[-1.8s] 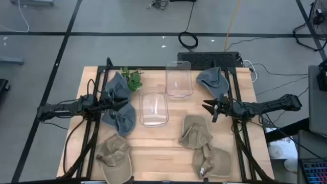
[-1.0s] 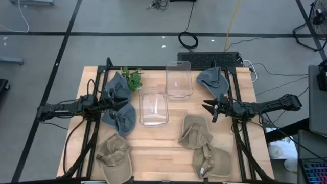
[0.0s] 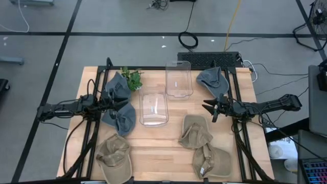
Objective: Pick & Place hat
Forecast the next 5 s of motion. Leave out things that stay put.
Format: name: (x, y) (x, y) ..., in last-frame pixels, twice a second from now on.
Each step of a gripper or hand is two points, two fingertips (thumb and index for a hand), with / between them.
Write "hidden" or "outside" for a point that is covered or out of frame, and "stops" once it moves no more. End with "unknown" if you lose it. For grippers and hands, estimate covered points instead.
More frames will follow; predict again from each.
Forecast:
robot's left gripper: (128, 99)/(128, 102) (128, 99)/(128, 102) (128, 99)/(128, 102) (128, 98)/(128, 102) (128, 97)/(128, 103) (128, 97)/(128, 106) (123, 92)/(123, 101) (119, 86)/(119, 96) (116, 88)/(117, 98) (114, 95)/(113, 105) (108, 102)/(107, 111)

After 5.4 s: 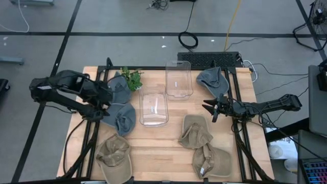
blue baseball cap: (120, 118) (120, 118) (120, 118) (120, 118) (120, 118) (120, 118) (119, 117) (118, 116) (119, 111) (120, 103) (123, 92)
robot's left gripper: (110, 106)/(110, 116) (108, 110)/(108, 119) (105, 113)/(104, 122) (106, 117)/(105, 126) (109, 120)/(107, 129) (110, 117)/(110, 125) (112, 122)/(112, 125) (110, 124)/(110, 125) (108, 119)/(108, 120) (109, 114)/(109, 114) (113, 103)/(113, 103)

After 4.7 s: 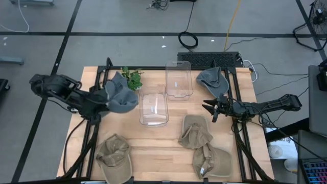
blue baseball cap: (121, 100) (125, 86) (129, 73) (139, 63) (162, 54) (175, 51) (177, 52) (178, 54) (181, 59) (183, 66) (183, 76)
robot's left gripper: (109, 109)/(109, 109) (116, 97)/(116, 97) (119, 84)/(119, 84) (134, 76)/(134, 76) (157, 66)/(157, 66) (169, 64)/(169, 64) (170, 63)/(170, 64) (171, 65)/(171, 66) (172, 69)/(172, 69) (172, 75)/(172, 75) (171, 83)/(171, 83)
robot's right gripper: (202, 106)/(203, 102) (202, 106)/(203, 102) (202, 106)/(203, 102) (202, 106)/(203, 102) (202, 106)/(203, 103) (202, 106)/(203, 102) (202, 106)/(203, 102) (202, 106)/(203, 102) (202, 105)/(204, 100) (204, 100)/(206, 91) (204, 92)/(207, 79)

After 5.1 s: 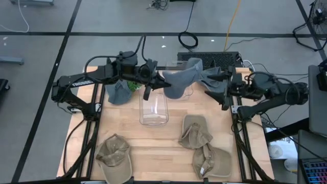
blue baseball cap: (183, 79) (179, 92) (178, 99) (176, 101) (175, 102) (175, 104) (179, 106) (180, 91) (182, 72) (180, 61) (179, 55)
robot's left gripper: (170, 85)/(170, 85) (167, 96)/(166, 96) (164, 101)/(164, 101) (163, 103)/(163, 103) (163, 103)/(163, 103) (163, 102)/(163, 103) (157, 96)/(155, 101) (151, 94)/(149, 101) (151, 94)/(149, 100) (151, 91)/(149, 98) (151, 91)/(149, 97)
robot's right gripper: (204, 91)/(206, 77) (194, 89)/(196, 73) (190, 100)/(190, 84) (189, 105)/(189, 91) (187, 105)/(187, 97) (188, 101)/(188, 100) (187, 100)/(187, 99) (185, 82)/(185, 82) (188, 63)/(188, 62) (183, 50)/(183, 49) (181, 45)/(181, 45)

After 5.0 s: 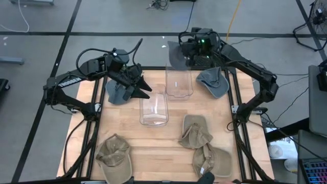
blue baseball cap: (179, 55) (178, 60) (177, 65) (177, 68) (177, 69) stops
human hand: outside (194, 174)/(198, 170) (192, 174)/(196, 169) (193, 174)/(197, 169) (196, 175)/(202, 167) (199, 175)/(205, 166) outside outside outside outside outside
robot's right gripper: (181, 45)/(181, 45) (178, 51)/(178, 51) (176, 56)/(176, 55) (176, 62)/(176, 62) (179, 64)/(179, 60) (182, 60)/(185, 49) (190, 67)/(195, 55) (201, 82)/(208, 72) (206, 92)/(214, 83) (207, 92)/(215, 84) (209, 88)/(217, 80)

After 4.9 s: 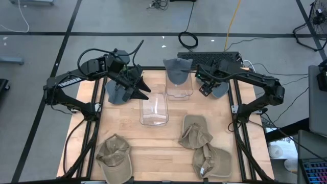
blue baseball cap: (213, 82) (213, 82) (213, 82) (213, 81) (212, 81) (211, 79) (216, 64) (207, 57) (195, 56) (182, 58) (184, 60)
robot's right gripper: (210, 88)/(218, 80) (208, 94)/(215, 87) (208, 97)/(215, 90) (210, 95)/(216, 89) (212, 93)/(213, 92) (216, 88)/(216, 88) (218, 77)/(218, 77) (215, 67)/(215, 67) (204, 69)/(204, 69) (196, 72)/(196, 72) (198, 78)/(198, 78)

